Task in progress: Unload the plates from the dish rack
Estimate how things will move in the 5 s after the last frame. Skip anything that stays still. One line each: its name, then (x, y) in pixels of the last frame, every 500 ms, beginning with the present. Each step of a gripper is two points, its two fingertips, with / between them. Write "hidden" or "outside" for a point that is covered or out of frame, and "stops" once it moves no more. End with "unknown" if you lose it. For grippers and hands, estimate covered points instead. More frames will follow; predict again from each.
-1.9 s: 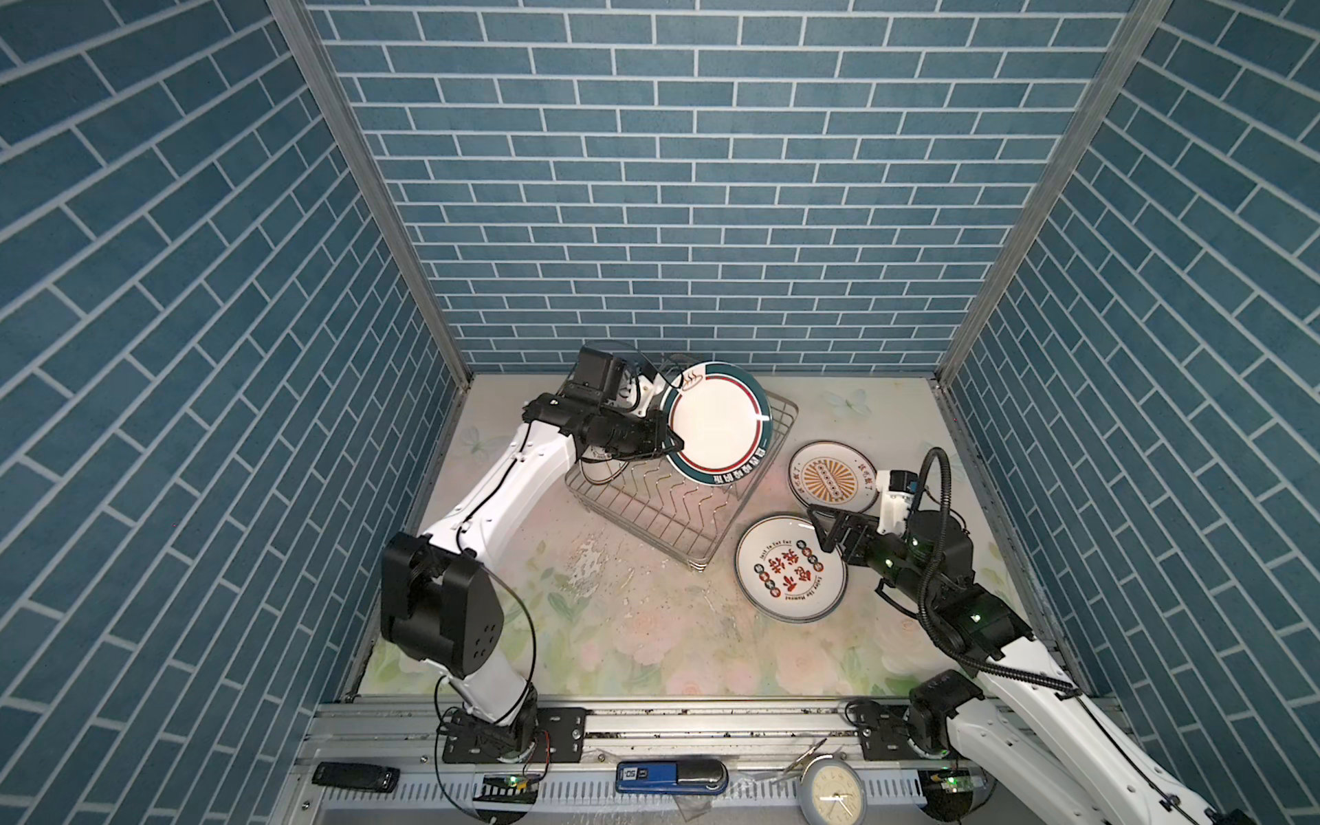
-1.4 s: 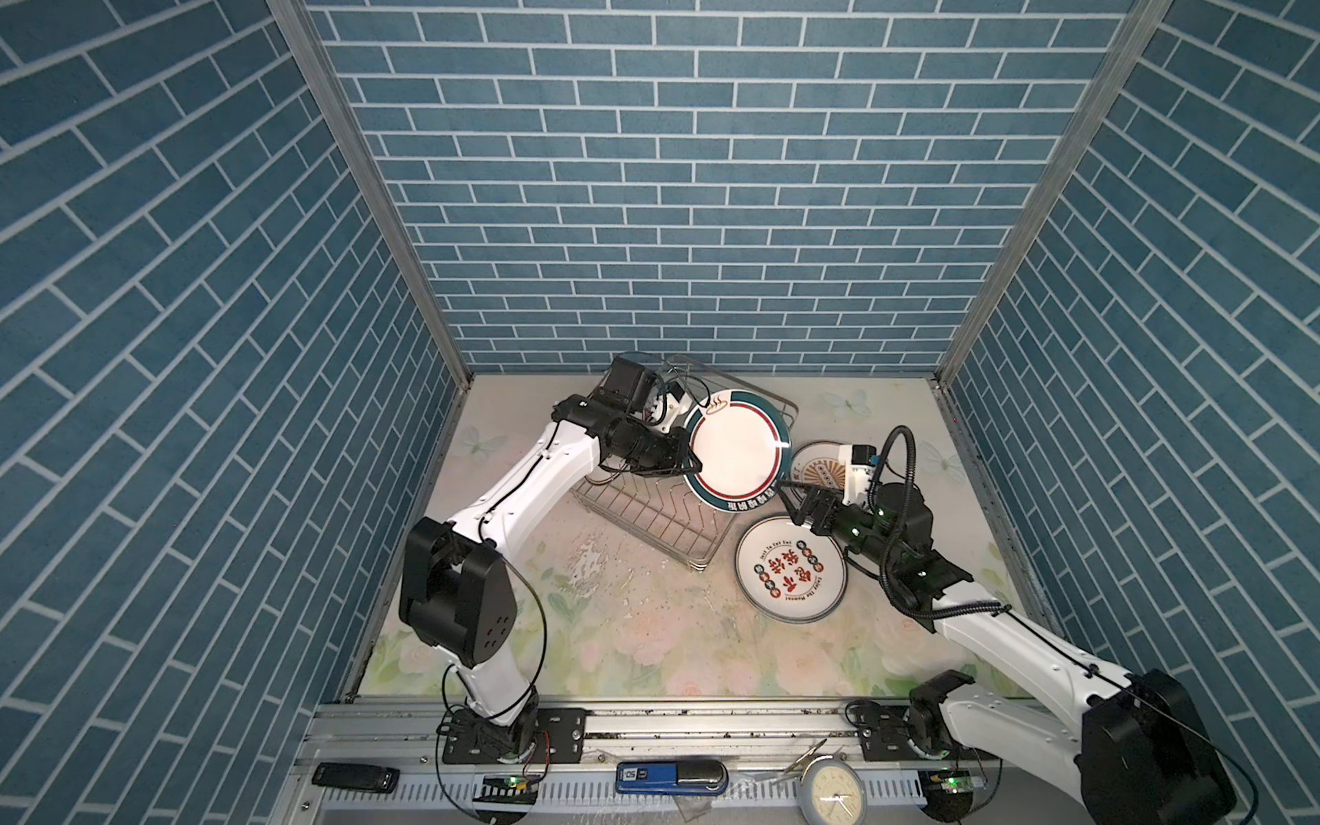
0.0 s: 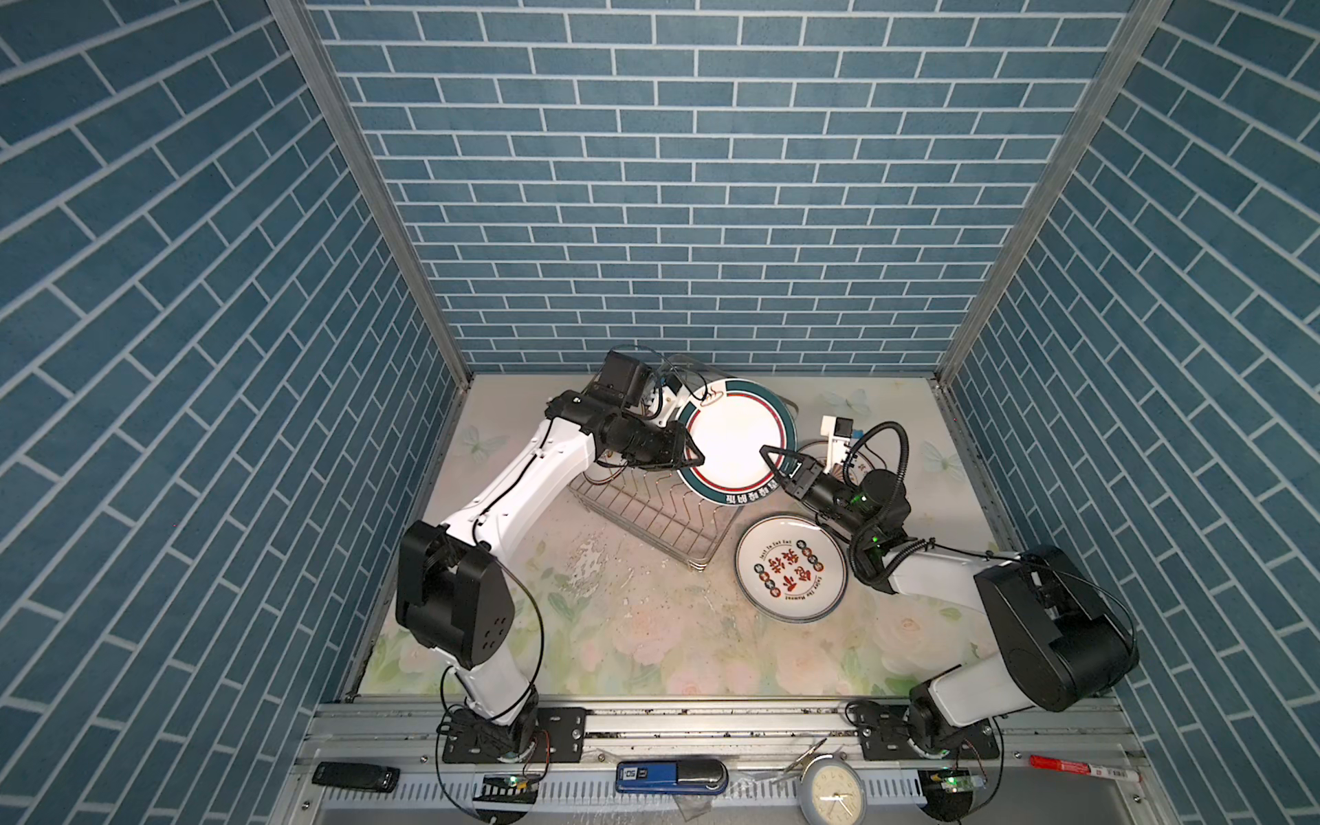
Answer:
green-rimmed white plate: (734, 441) (764, 421) (804, 412) (881, 485) (864, 536) (834, 558) (817, 566) (808, 569) (799, 568) stops
left gripper: (705, 460)/(695, 454) (680, 455)/(677, 435) (655, 453)/(657, 422) (652, 454)/(654, 425) (645, 455)/(647, 425) stops
right gripper: (761, 448)/(773, 468) (793, 427)/(806, 449) (835, 420)/(846, 443) (910, 495)/(903, 524) (891, 541)/(886, 565) (859, 564)/(865, 582) (840, 570)/(850, 587) (829, 573)/(841, 590) (826, 575)/(839, 590) (821, 575)/(833, 590) (816, 574)/(826, 590)

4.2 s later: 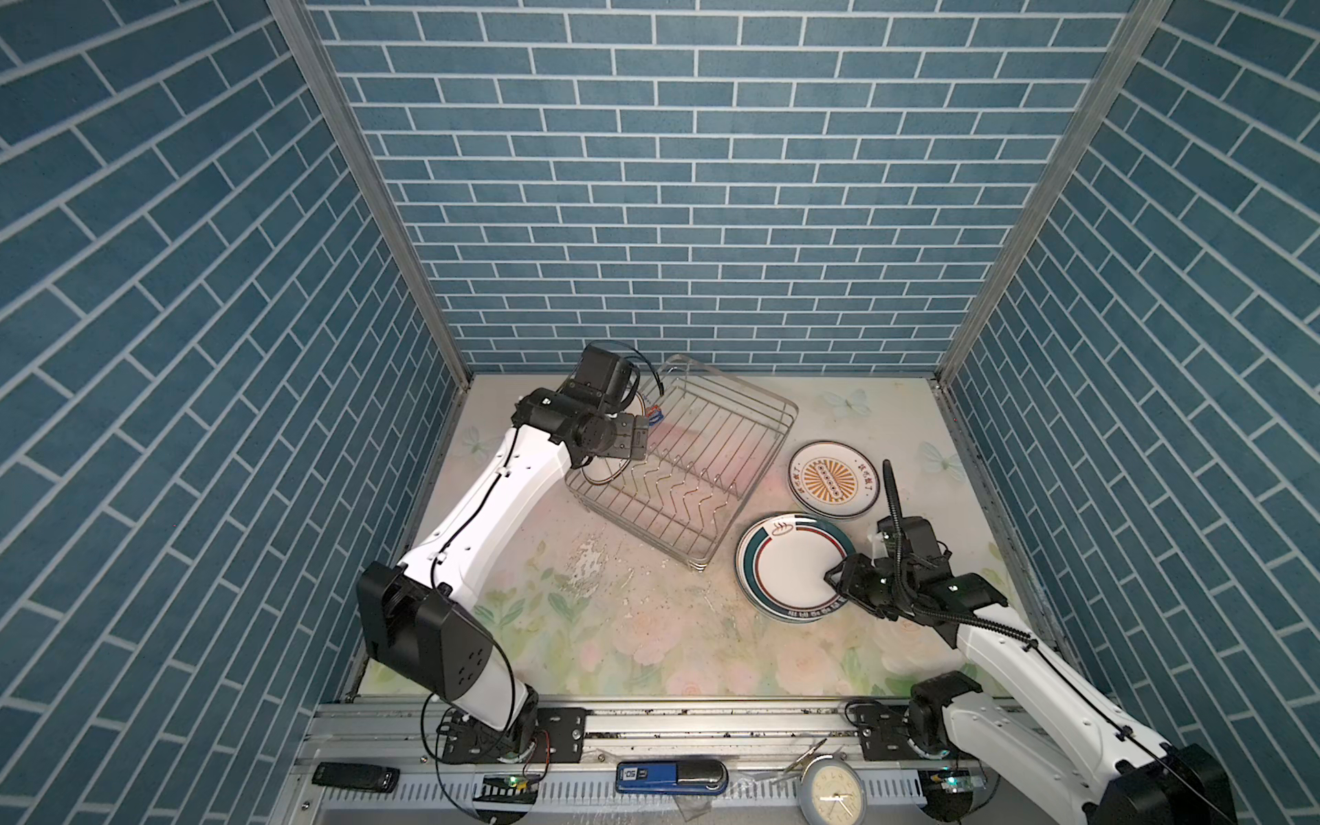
left gripper: (643, 456)/(646, 425) (642, 454)/(644, 423) (640, 454)/(642, 422) (639, 454)/(641, 421) (636, 453)/(639, 421) (630, 445)/(639, 423) (622, 436)/(638, 427) (610, 434)/(626, 428) (607, 438)/(623, 432) stops
right gripper: (825, 575)/(837, 590) (819, 574)/(830, 590) (816, 575)/(825, 590) (813, 573)/(820, 589) (813, 553)/(814, 580) (809, 540)/(814, 574) (804, 540)/(819, 572) (805, 541)/(819, 574) (807, 543)/(822, 576) stops

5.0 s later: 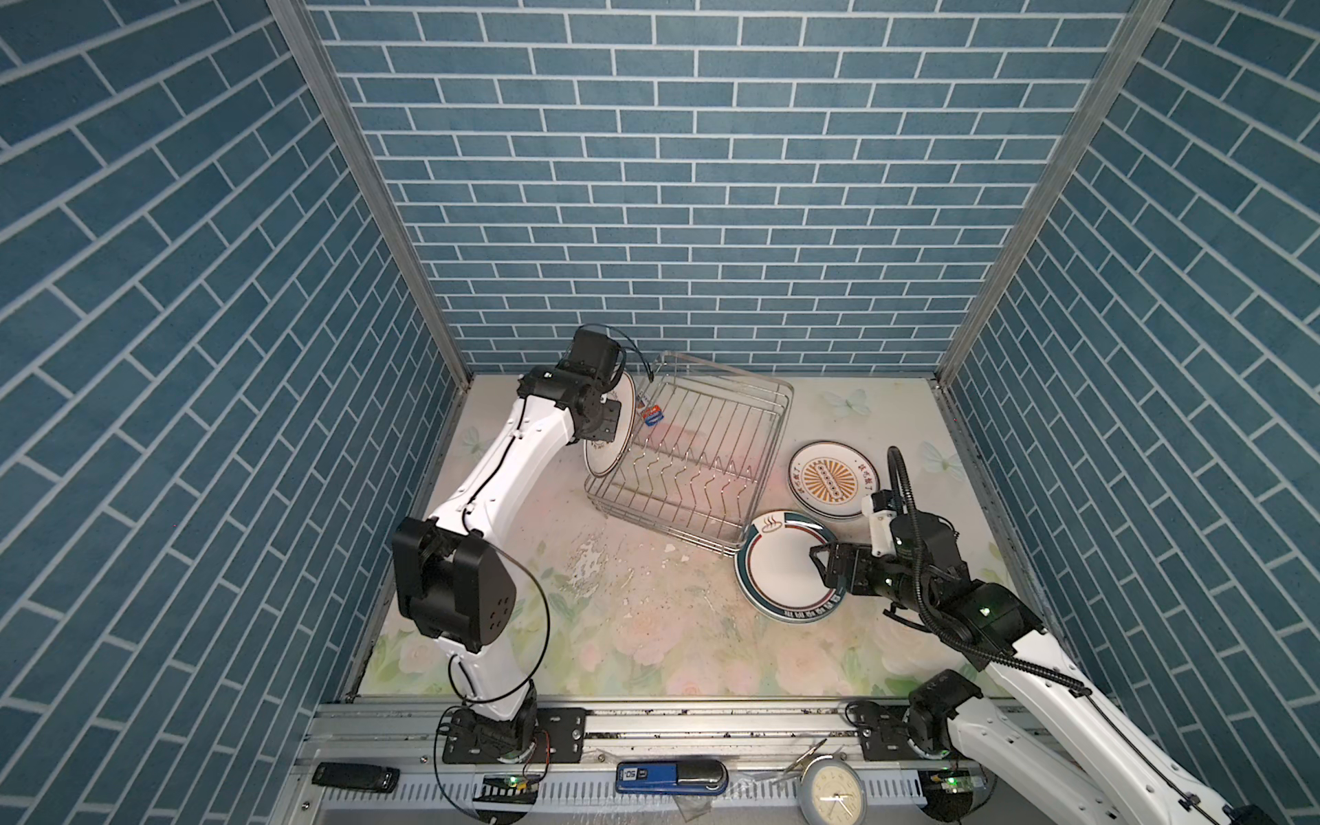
white plate with red characters: (608, 423) (659, 457) (706, 485) (742, 486) (773, 490) (815, 528) (822, 561) (803, 566) stops
left gripper: (602, 439)/(615, 433) (643, 471)/(644, 472) (683, 497)/(675, 504) (717, 497)/(709, 507) (719, 487)/(708, 508) (604, 492)/(650, 502) (501, 495)/(597, 491) (491, 486)/(583, 484) (486, 482)/(576, 480) (481, 485)/(567, 482) (484, 490)/(564, 487)
right gripper: (808, 551)/(827, 586) (787, 524)/(810, 562) (769, 501)/(794, 539) (766, 493)/(786, 521) (796, 490)/(811, 515) (842, 525)/(853, 548) (849, 554)/(858, 575) (830, 561)/(839, 580) (823, 558)/(827, 582) (837, 514)/(871, 546) (869, 485)/(955, 506)

